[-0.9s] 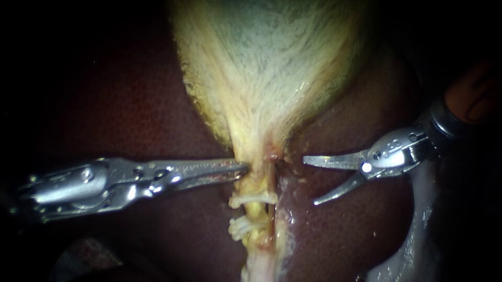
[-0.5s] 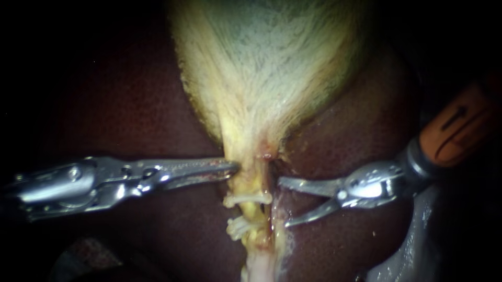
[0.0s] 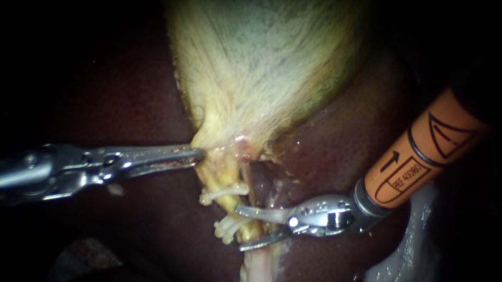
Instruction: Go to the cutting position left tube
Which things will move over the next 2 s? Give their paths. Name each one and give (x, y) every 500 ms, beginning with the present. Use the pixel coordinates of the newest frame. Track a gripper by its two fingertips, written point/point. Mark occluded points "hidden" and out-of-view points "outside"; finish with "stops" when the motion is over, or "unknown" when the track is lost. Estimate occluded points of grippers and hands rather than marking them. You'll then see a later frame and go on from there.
yellowish duct with white clips: (233, 206) (232, 210) (231, 213) (226, 219) (225, 221)
left gripper: (204, 152)/(202, 158) (205, 159)/(203, 165) (206, 165)/(204, 172) stops
right gripper: (236, 209)/(240, 249) (232, 205)/(235, 243) (228, 201)/(230, 237) (220, 217)/(214, 250) (215, 221)/(204, 253)

